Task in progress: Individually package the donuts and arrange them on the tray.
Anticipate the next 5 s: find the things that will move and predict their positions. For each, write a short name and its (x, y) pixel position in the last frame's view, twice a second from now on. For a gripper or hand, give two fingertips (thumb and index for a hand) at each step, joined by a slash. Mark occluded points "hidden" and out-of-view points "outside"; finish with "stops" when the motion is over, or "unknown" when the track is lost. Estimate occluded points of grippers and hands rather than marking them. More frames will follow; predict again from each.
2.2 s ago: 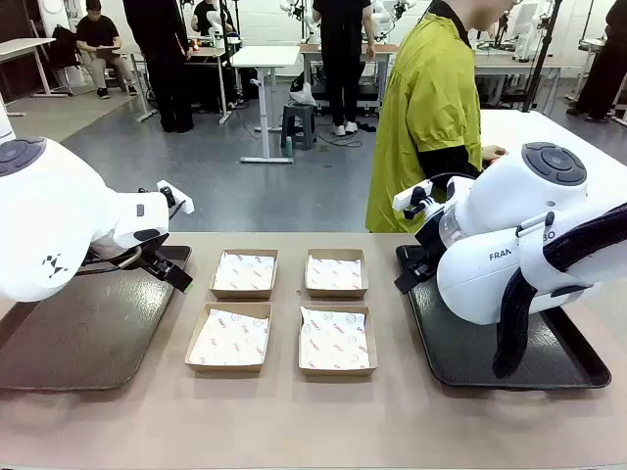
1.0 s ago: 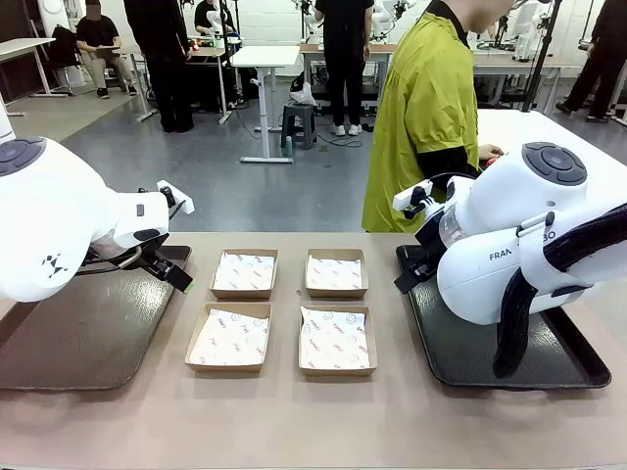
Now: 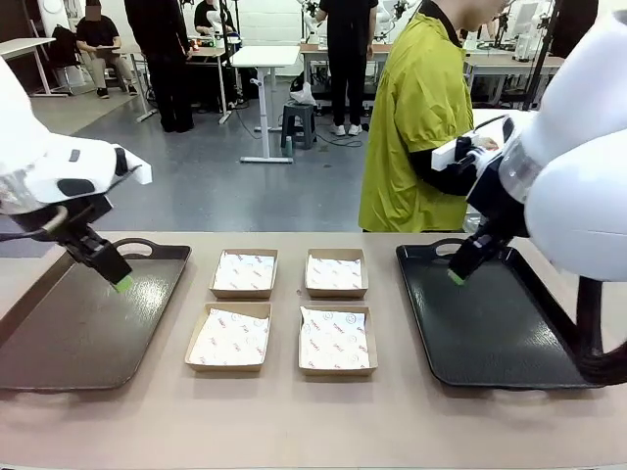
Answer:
yellow sprinkled donut: hidden (484, 161) (471, 169) (435, 166) (395, 161) (320, 157) (301, 161) (281, 164) (272, 168) stops
red glazed donut: hidden hidden (487, 161) (468, 164) (433, 164) (357, 163) (340, 166) (323, 169) (316, 169) stops
dark donut with white sprinkles: hidden hidden (510, 180) (454, 183) (395, 175) (311, 170) (289, 175) (267, 180) (265, 186) (262, 187) (266, 183)
brown chocolate donut: hidden hidden (525, 170) (489, 180) (435, 180) (350, 177) (331, 182) (312, 187) stops
small black serving tray: hidden hidden (504, 180) (466, 180) (415, 177) (331, 174) (311, 179) (291, 183) stops
hand on the left: outside (493, 168)/(493, 179) (471, 177)/(467, 190) (410, 176)/(403, 182) (360, 164)/(352, 169) (283, 157)/(274, 164) (261, 161)/(252, 167) (238, 165)/(230, 169) (229, 172)/(220, 178) (224, 174)/(215, 180) (228, 171)/(219, 177)
hand on the right: (491, 150)/(500, 149) outside (507, 159)/(515, 158) (500, 169)/(512, 169) (464, 174)/(476, 179) (385, 174)/(396, 179) (370, 177)/(381, 183) (355, 180)/(366, 187) (354, 177)/(365, 184) (348, 176)/(359, 183) (349, 172)/(361, 180)
robot's left gripper: (124, 288)/(89, 259) (128, 281)/(90, 261) (90, 219)/(75, 250) outside/(6, 242) outside outside stops
robot's right gripper: (496, 247)/(458, 277) (490, 252)/(450, 274) (492, 245)/(478, 225) (568, 243)/(591, 192) (586, 258)/(596, 209) (578, 268)/(579, 221) (580, 265)/(583, 217) stops

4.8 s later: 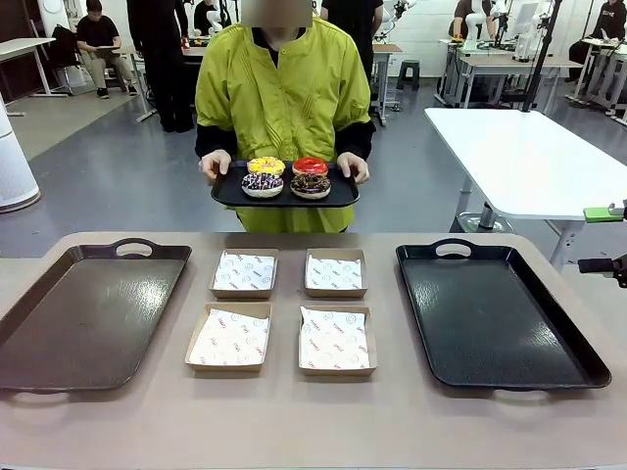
yellow sprinkled donut: (265, 167) (277, 163) (282, 162) (284, 163) stops
red glazed donut: (310, 167) (319, 164) (324, 164) stops
dark donut with white sprinkles: (262, 185) (273, 180) (277, 178) stops
brown chocolate donut: (311, 186) (320, 182) (323, 180) stops
small black serving tray: (285, 184) (296, 180) (300, 179) stops
hand on the left: (223, 172)/(215, 178) (236, 168)/(227, 174) (241, 166)/(233, 172) (243, 167)/(235, 173) stops
hand on the right: (347, 175)/(358, 182) (353, 167)/(366, 177) (353, 164)/(369, 177) (354, 165)/(370, 178) (354, 166)/(370, 178) (355, 167)/(370, 178) (357, 170)/(371, 179) (359, 172)/(371, 179) stops
robot's left gripper: outside outside outside (48, 155)/(38, 209) (181, 167)/(141, 192) (216, 219)/(174, 226) (239, 237)/(199, 240) (237, 237)/(197, 240) (240, 257)/(201, 258) (226, 273)/(217, 273) (228, 275)/(214, 275)

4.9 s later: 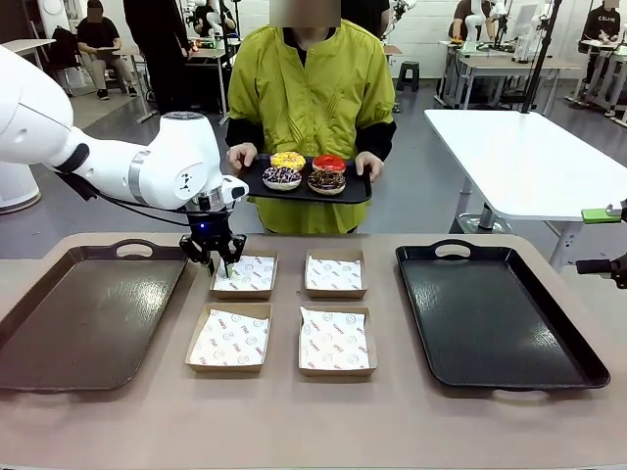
yellow sprinkled donut: (288, 162) (287, 161) (287, 164) (288, 168) (286, 167) (276, 149) (268, 174) (252, 200) (251, 207) (241, 208) (193, 216)
dark donut with white sprinkles: (282, 178) (281, 176) (283, 181) (284, 186) (286, 191) (290, 194) (293, 196) (294, 196) (291, 193) (283, 187) (280, 188)
brown chocolate donut: (327, 182) (325, 180) (326, 184) (327, 187) (329, 191) (333, 194) (336, 195) (337, 194) (335, 193) (328, 189) (325, 189)
small black serving tray: (304, 179) (304, 178) (306, 181) (308, 185) (310, 188) (313, 190) (316, 191) (316, 192) (314, 190) (305, 187) (302, 187)
paper-lined cardboard box: (244, 273) (243, 275) (243, 250) (242, 225) (242, 206) (242, 206) (242, 207) (242, 207) (242, 208) (232, 209) (181, 218)
hand on the left: (247, 164)/(239, 170) (246, 164)/(238, 169) (266, 162)/(258, 169) (285, 161)/(279, 169) (299, 157)/(292, 166) (290, 141)/(279, 149) (287, 164)/(276, 171) (275, 194)/(258, 200) (269, 170)/(256, 174) (244, 175)/(236, 179) (240, 177)/(233, 183)
hand on the right: (360, 174)/(372, 180) (364, 175)/(372, 178) (365, 177)/(373, 180) (365, 179)/(373, 181) (366, 181)/(374, 183) (369, 184)/(377, 185) (371, 183)/(379, 185) (371, 182)/(379, 184) (370, 181)/(378, 183) (363, 180)/(371, 183) (359, 181)/(368, 184)
robot's left gripper: (230, 274)/(212, 274) (221, 275)/(221, 275) (218, 243)/(217, 243) (216, 197)/(215, 197) (216, 198)/(216, 198) (216, 198)/(216, 198) (216, 198)/(216, 198) (216, 198)/(216, 198) (216, 198)/(216, 198) (216, 199)/(215, 199) (179, 196)/(178, 196)
robot's right gripper: (579, 265)/(583, 217) (579, 265)/(583, 217) (579, 265)/(583, 217) (579, 265)/(583, 217) (579, 265)/(583, 217) (579, 265)/(583, 217) (579, 265)/(583, 217) (579, 265)/(583, 217) (579, 265)/(583, 217) (579, 265)/(582, 217) (525, 214)/(503, 170)

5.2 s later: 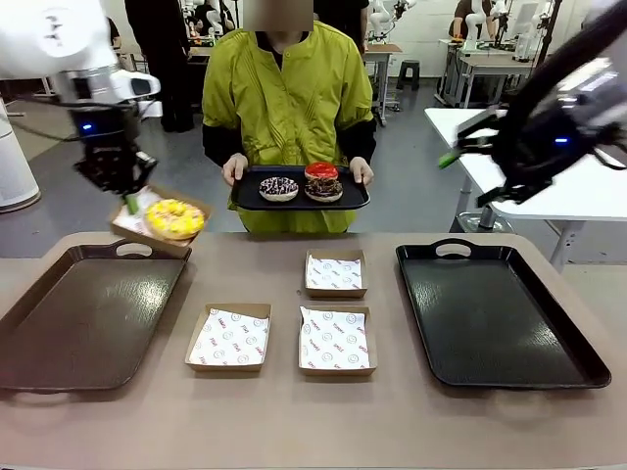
yellow sprinkled donut: (174, 219) (127, 261) (126, 264) (128, 257) (128, 256) (132, 256) (137, 255) (141, 257) (143, 264) (145, 270) (145, 271)
red glazed donut: (321, 173) (322, 170) (329, 167) stops
dark donut with white sprinkles: (278, 189) (278, 185) (284, 183) (285, 181) (286, 180) (286, 180) (286, 179) (286, 179) stops
paper-lined cardboard box: (161, 221) (112, 263) (111, 266) (112, 259) (115, 258) (120, 258) (124, 258) (128, 260) (131, 268) (133, 275) (133, 276)
hand on the left: (238, 178)/(231, 185) (239, 174)/(232, 181) (246, 171)/(239, 177) (247, 168)/(241, 174) stops
robot's left gripper: (141, 208)/(141, 208) (82, 254)/(82, 254) (79, 261)/(78, 261) (82, 256)/(82, 256) (88, 247)/(87, 247) (92, 258)/(91, 258) (93, 257)/(92, 257) (105, 256)/(104, 256) (111, 263)/(104, 264) (119, 265)/(102, 266) (129, 262)/(97, 264)
robot's right gripper: (484, 202)/(450, 164) (433, 245)/(386, 231) (430, 251)/(382, 238) (429, 254)/(381, 244) (399, 265)/(357, 261) (383, 264)/(343, 260) (383, 263)/(343, 259) (385, 265)/(346, 260) (385, 275)/(352, 272) (380, 279)/(357, 276) (373, 276)/(367, 275)

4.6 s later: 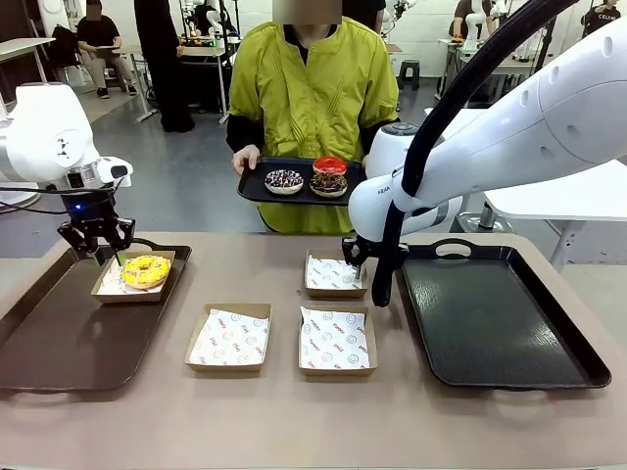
red glazed donut: (329, 166) (329, 167) (328, 167) (328, 164) (327, 164) (327, 165) (328, 153) (332, 170) (335, 187) (337, 197) (337, 197)
paper-lined cardboard box: (336, 273) (340, 273) (339, 266) (338, 227) (338, 202) stops
hand on the left: (252, 168)/(242, 173) (251, 168)/(241, 174) (250, 168)/(241, 174) (249, 164)/(239, 173) (281, 159)/(272, 169) (335, 155)/(329, 164) (342, 147)/(334, 156) (342, 151)/(336, 160) (342, 154)/(337, 164) (314, 163)/(309, 171) (244, 178)/(236, 182)
robot's left gripper: (127, 263)/(95, 265) (131, 261)/(95, 264) (137, 258)/(96, 263) (120, 216)/(92, 237) (9, 216)/(12, 257) outside stops
robot's right gripper: (373, 279)/(365, 278) (371, 276)/(368, 275) (370, 272)/(369, 272) (375, 224)/(375, 224) (375, 195)/(374, 195) stops

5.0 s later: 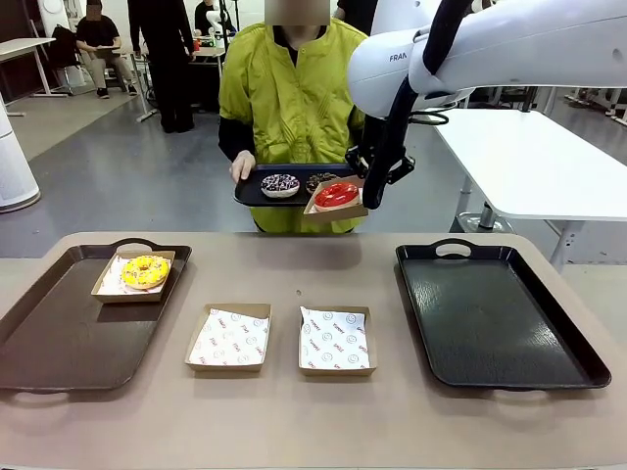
red glazed donut: (337, 197) (380, 200) (423, 204) (466, 208) (459, 221) (458, 222) (450, 231) (441, 242) (433, 252) (429, 257) (427, 262)
paper-lined cardboard box: (337, 200) (384, 203) (430, 206) (477, 210) (469, 223) (468, 224) (461, 232) (451, 244) (443, 253) (439, 258) (436, 263)
hand on the left: (244, 178)/(236, 182) (244, 176)/(236, 180) (245, 174)/(237, 178) (245, 172)/(237, 176) (249, 168)/(242, 173) stops
robot's left gripper: outside outside (53, 203)/(24, 243) (143, 245)/(96, 261) (188, 280)/(141, 285) (196, 292)/(148, 295) (194, 294)/(146, 295) (215, 313)/(166, 307) (223, 319)/(177, 314) (221, 332)/(175, 328) (211, 340)/(191, 338)
robot's right gripper: (374, 197)/(373, 196) (376, 195)/(375, 195) (462, 184)/(462, 184) (511, 206)/(511, 206) (500, 222)/(499, 222) (501, 220)/(500, 219) (499, 221)/(498, 220) (482, 234)/(481, 234) (471, 249)/(471, 249) (467, 253)/(467, 253) (475, 259)/(455, 257)

